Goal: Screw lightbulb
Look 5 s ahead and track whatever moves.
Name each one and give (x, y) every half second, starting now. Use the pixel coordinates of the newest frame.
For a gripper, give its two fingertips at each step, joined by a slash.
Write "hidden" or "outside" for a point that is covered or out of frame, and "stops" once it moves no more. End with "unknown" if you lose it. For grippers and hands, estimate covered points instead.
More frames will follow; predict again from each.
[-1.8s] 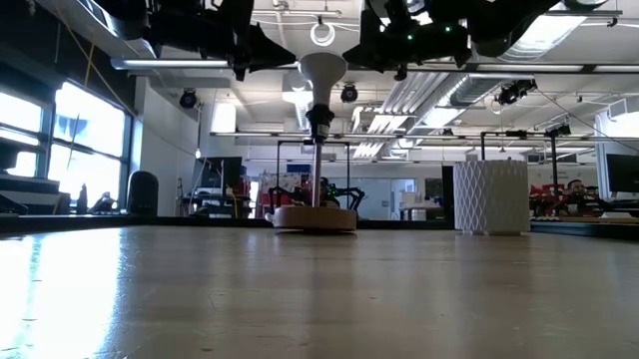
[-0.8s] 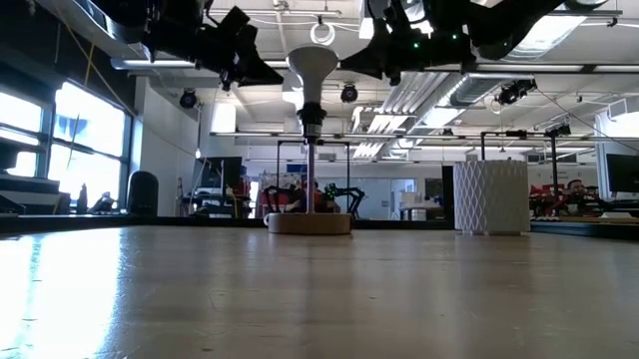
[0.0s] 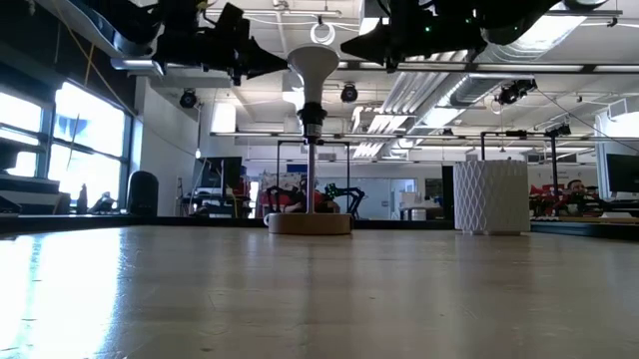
robot's left gripper: (288, 65)/(288, 65) (294, 54)/(294, 54) (300, 52)/(300, 52) (290, 75)/(290, 75) (297, 62)/(297, 62) (304, 60)/(304, 60) (299, 108)/(299, 108) (295, 133)/(295, 132) (294, 133)/(295, 133) (261, 128)/(262, 128) (237, 140)/(238, 140)
robot's right gripper: (342, 50)/(342, 50) (344, 59)/(344, 59) (344, 69)/(344, 69) (348, 57)/(348, 57) (341, 60)/(341, 60) (348, 76)/(348, 76) (346, 136)/(348, 138) (316, 175)/(321, 178) (313, 169)/(314, 170) (295, 167)/(295, 167) (306, 177)/(309, 179)

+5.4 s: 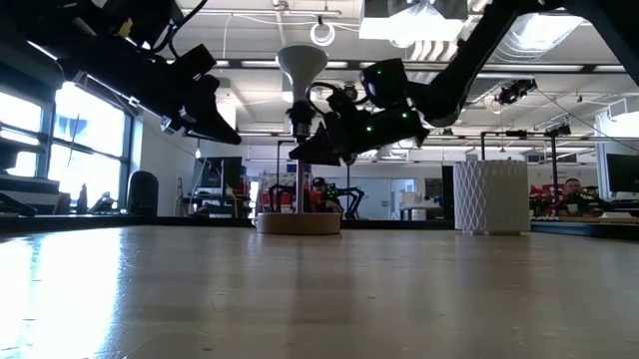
white light bulb: (302, 71) (295, 59) (289, 48) (285, 41) stops
lamp stand with round wooden base: (300, 173) (293, 169) (286, 166) (282, 164) (279, 164) (279, 164) (279, 164) (279, 164) (281, 164) stops
robot's left gripper: (239, 141)/(239, 141) (240, 139)/(241, 139) (240, 139)/(241, 139) (240, 139)/(241, 139) (236, 114)/(237, 114) (247, 64)/(248, 64) (253, 31)/(253, 31) (253, 26)/(253, 26) (261, 30)/(261, 30) (258, 35)/(258, 35) (266, 37)/(266, 37)
robot's right gripper: (290, 157)/(298, 161) (288, 156)/(289, 157) (274, 149)/(275, 150) (280, 163)/(285, 165) (348, 139)/(354, 137) (368, 60)/(368, 60) (325, 11)/(325, 11) (320, 17)/(320, 17) (323, 35)/(323, 35) (326, 32)/(326, 32) (318, 30)/(318, 30)

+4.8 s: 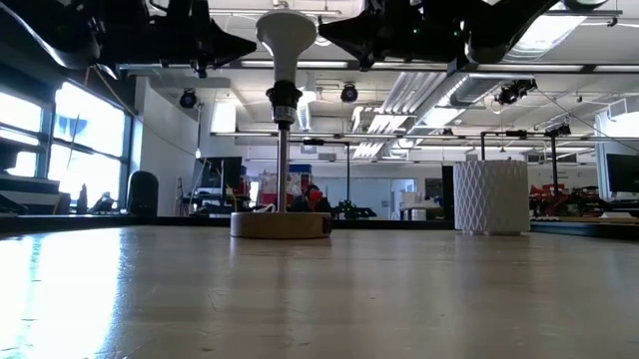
white light bulb: (286, 42) (289, 41) (281, 58) (282, 57) (282, 57) (280, 58) (277, 60) (275, 58) (279, 52) (284, 54) (286, 56)
robot's left gripper: (258, 47)/(258, 47) (270, 37)/(270, 37) (268, 35)/(268, 35) (265, 49)/(265, 49) (256, 50)/(256, 50) (263, 29)/(263, 29) (261, 54)/(261, 54) (249, 56)/(249, 56) (258, 44)/(258, 44) (258, 36)/(258, 36) (253, 47)/(253, 47)
robot's right gripper: (319, 32)/(319, 32) (318, 29)/(318, 29) (322, 50)/(322, 50) (323, 38)/(323, 38) (307, 24)/(307, 24) (302, 38)/(302, 38) (308, 58)/(308, 58) (304, 53)/(304, 53) (305, 47)/(305, 47) (325, 55)/(325, 55) (322, 31)/(322, 31)

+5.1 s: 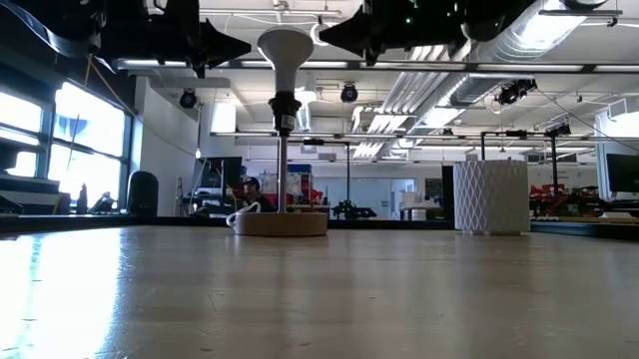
white light bulb: (286, 56) (284, 56) (284, 60) (285, 61) (286, 62) (289, 65) (288, 67) (288, 67) (292, 69) (259, 76) (241, 84)
lamp stand with round wooden base: (282, 169) (282, 169) (282, 169) (282, 170) (282, 170) (284, 171) (285, 172) (285, 172) (285, 172) (253, 173) (237, 176)
robot's left gripper: (252, 49)/(252, 49) (259, 45)/(259, 45) (261, 32)/(261, 32) (257, 41)/(257, 41) (259, 52)/(259, 52) (265, 48)/(265, 48) (267, 41)/(267, 41) (257, 62)/(257, 62) (279, 70)/(279, 70) (265, 38)/(265, 38) (250, 49)/(250, 49)
robot's right gripper: (320, 35)/(320, 35) (312, 49)/(312, 49) (315, 54)/(315, 54) (325, 45)/(325, 45) (317, 43)/(317, 43) (316, 54)/(316, 54) (325, 67)/(325, 67) (312, 43)/(312, 43) (314, 51)/(314, 51) (320, 73)/(320, 73) (315, 63)/(315, 63)

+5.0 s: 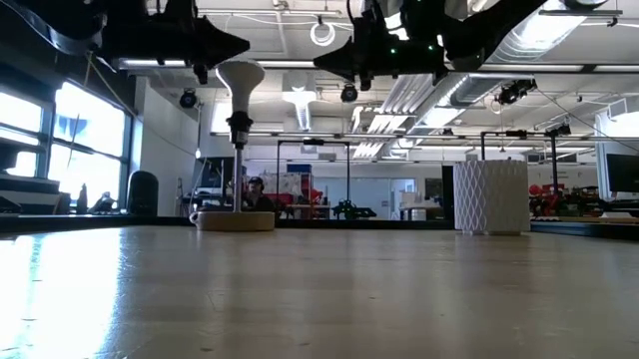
white light bulb: (241, 84) (241, 84) (241, 84) (256, 67) (273, 26) (290, 11) stops
lamp stand with round wooden base: (237, 176) (237, 176) (237, 176) (255, 170) (277, 148) (289, 149) (283, 155) stops
robot's left gripper: (252, 45)/(252, 45) (232, 138)/(234, 137) (238, 175)/(248, 175) (262, 171)/(264, 171) (292, 150)/(293, 149) (302, 158)/(302, 157) (290, 171)/(290, 167) (244, 167)/(240, 159) (235, 81)/(234, 72) (245, 13)/(245, 13) outside
robot's right gripper: (315, 64)/(315, 64) (308, 83)/(308, 83) (330, 114)/(330, 114) (378, 92)/(378, 92) (403, 59)/(403, 59) (397, 56)/(397, 56) (383, 62)/(383, 62) (382, 86)/(382, 86) (384, 58)/(384, 58) outside outside

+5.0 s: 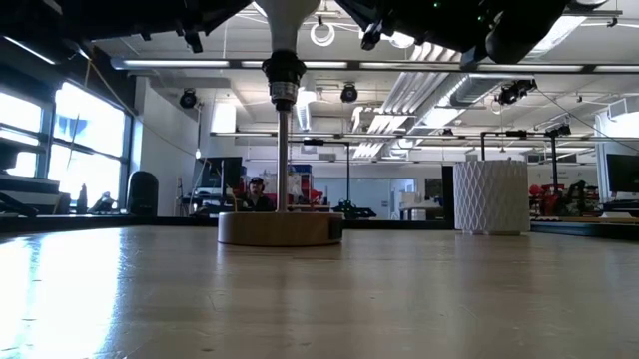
lamp stand with round wooden base: (282, 155) (280, 155) (284, 155) (288, 156) (289, 156) (290, 156) (291, 157) (291, 157) (284, 156) (270, 154) (269, 155)
robot's left gripper: outside (259, 1)/(259, 1) outside outside outside outside (259, 18)/(259, 18) (260, 13)/(260, 13) (259, 2)/(259, 2) outside outside
robot's right gripper: outside outside outside (321, 2)/(321, 2) (322, 11)/(322, 11) (326, 43)/(326, 43) outside outside outside (324, 7)/(324, 7) (324, 17)/(324, 17)

